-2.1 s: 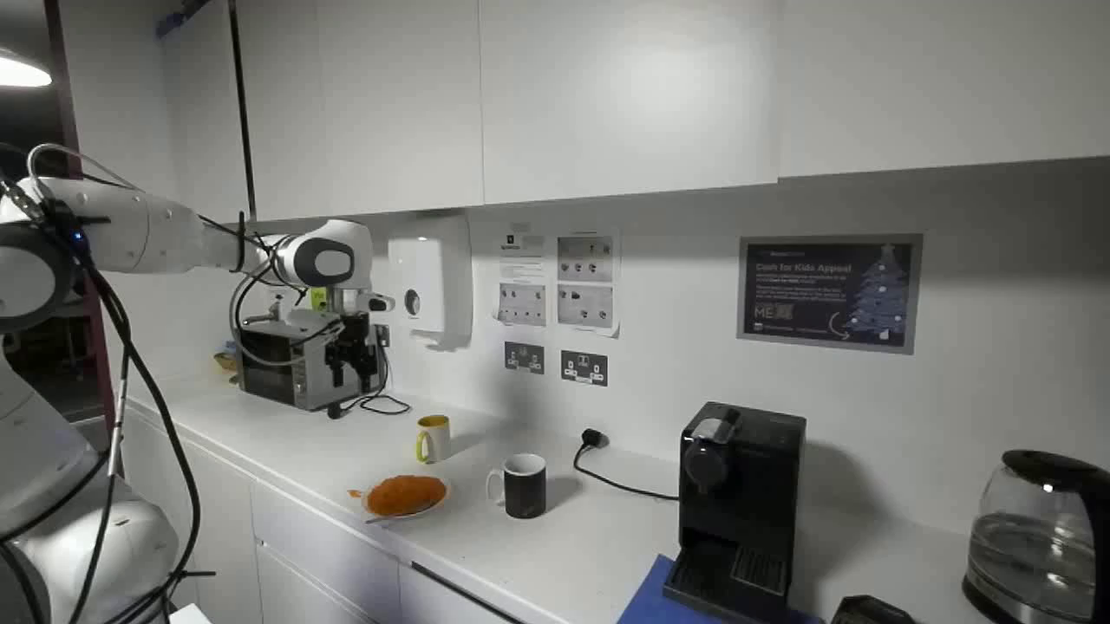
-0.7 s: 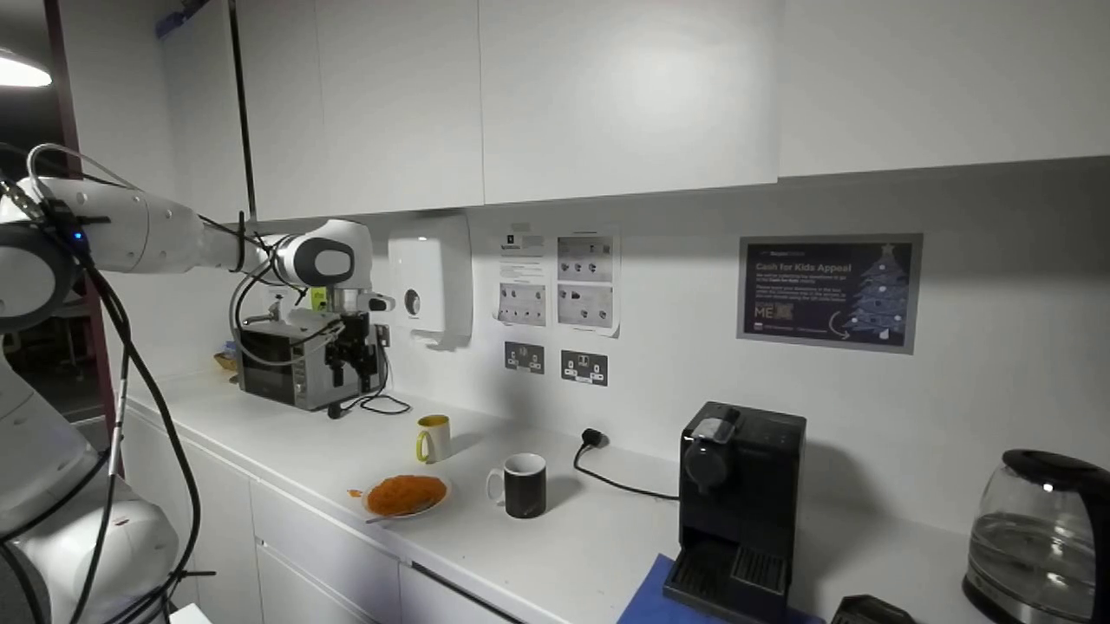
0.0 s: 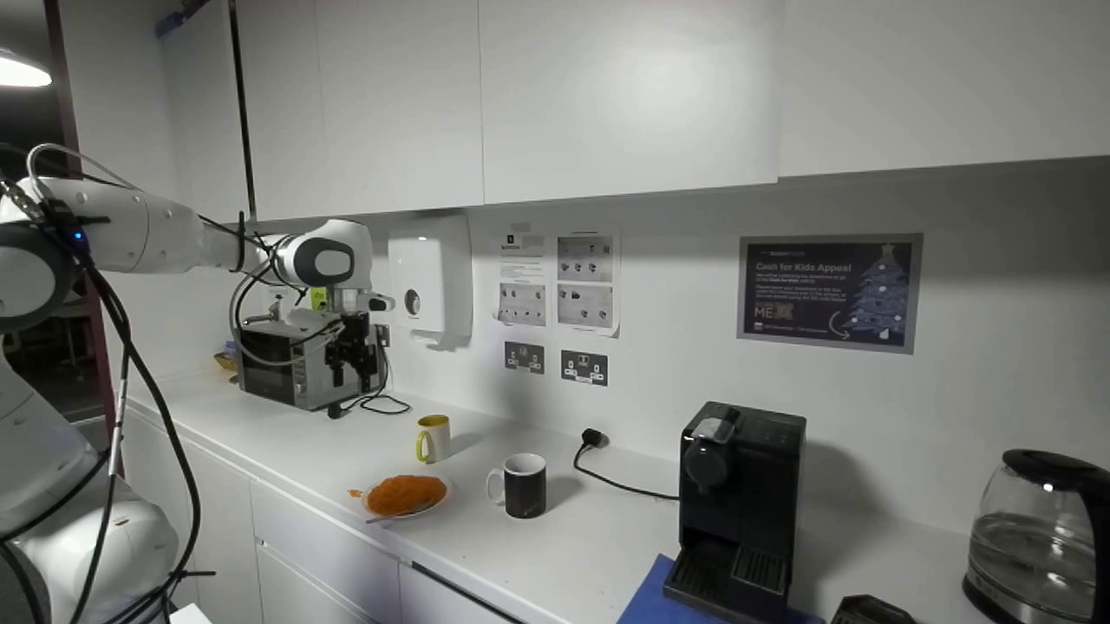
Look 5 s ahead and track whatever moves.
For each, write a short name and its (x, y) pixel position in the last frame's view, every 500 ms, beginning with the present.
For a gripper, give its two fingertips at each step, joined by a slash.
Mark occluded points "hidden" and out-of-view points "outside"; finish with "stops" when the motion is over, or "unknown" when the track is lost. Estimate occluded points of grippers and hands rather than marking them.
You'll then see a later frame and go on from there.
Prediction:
gripper: (366, 395)/(341, 387) (369, 406)/(350, 397) (387, 423)/(370, 415) (405, 453)/(383, 447) (403, 460)/(381, 453) (395, 478)/(371, 470) (391, 498)/(366, 490) (406, 510)/(381, 501) (402, 521)/(376, 511) (400, 525)/(374, 514) (395, 530)/(370, 520)

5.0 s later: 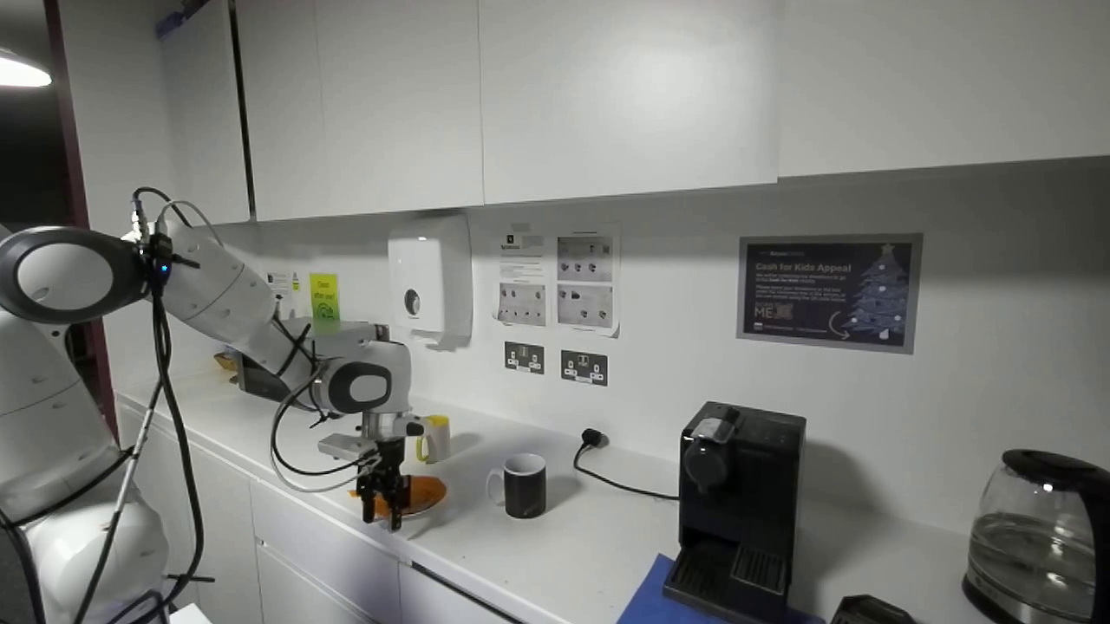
metal spoon: (395, 517) (397, 517) (397, 517) (396, 511) (390, 500) (371, 484) (350, 475) (342, 475) (348, 484) (352, 492) (353, 497)
gripper: (395, 530)/(370, 520) (387, 533)/(377, 529) (384, 532)/(380, 531) (378, 532)/(373, 530) (375, 515)/(371, 513) (352, 493)/(347, 492) (317, 478)/(313, 476) (312, 470)/(308, 468) (323, 477)/(319, 474) (327, 485)/(323, 483) (330, 489)/(326, 486)

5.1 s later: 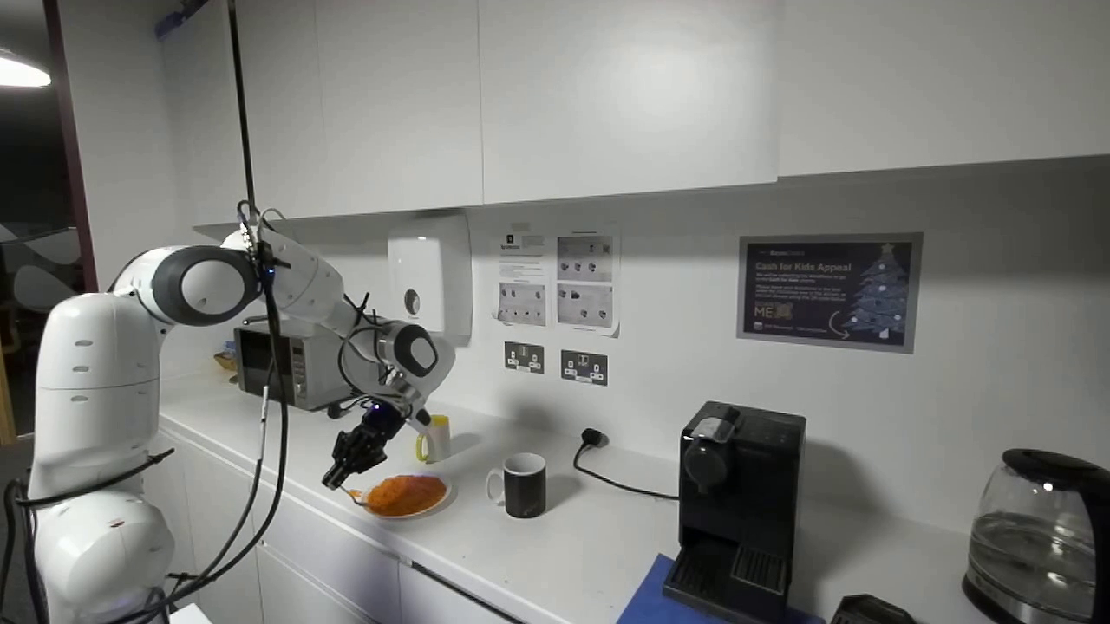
metal spoon: (354, 497) (356, 498) (359, 499) (361, 502) (368, 503) (379, 502) (391, 500) (399, 498) (401, 496) (401, 491) (401, 482)
gripper: (330, 489)/(326, 487) (335, 490)/(331, 488) (339, 492)/(335, 489) (342, 494)/(338, 492) (349, 498)/(345, 496) (366, 502)/(361, 500) (379, 507)/(374, 505) (387, 510)/(382, 509) (390, 508)/(384, 507) (387, 508)/(382, 507) (389, 499)/(383, 498)

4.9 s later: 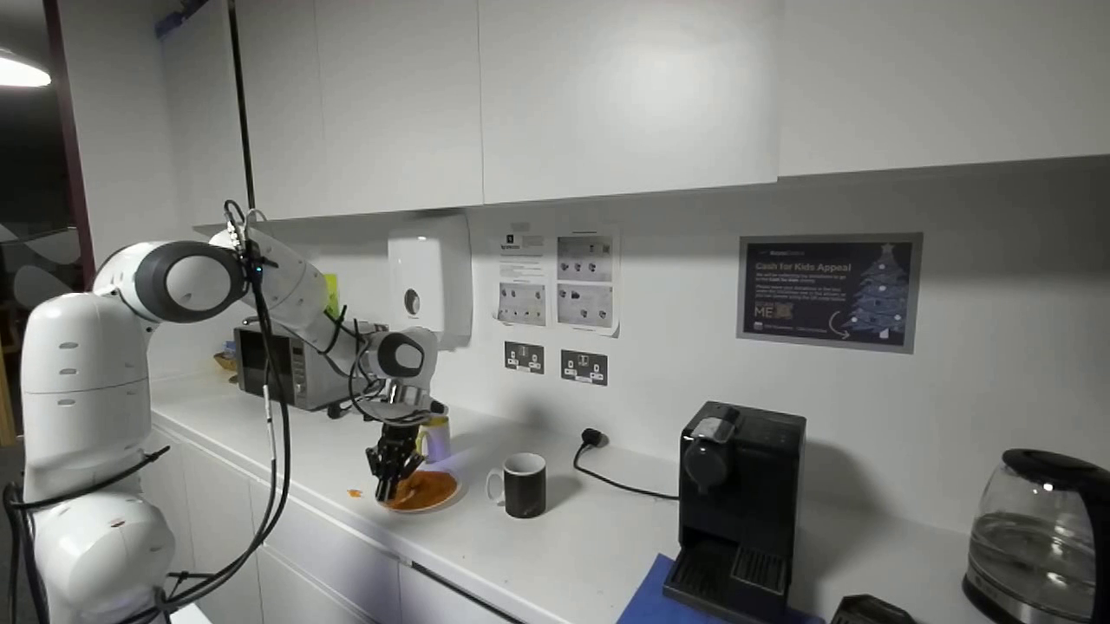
metal spoon: (401, 485) (402, 474) (403, 464) (405, 457) (406, 451) (406, 445) (406, 438) (406, 431) (406, 424) (406, 417) (408, 414)
gripper: (388, 502)/(383, 501) (391, 490)/(385, 490) (392, 482)/(387, 481) (393, 475)/(388, 474) (394, 469)/(389, 469) (392, 463)/(387, 462) (392, 454)/(387, 454) (393, 446)/(388, 446) (393, 440)/(388, 440) (392, 432)/(387, 432) (395, 429)/(391, 429)

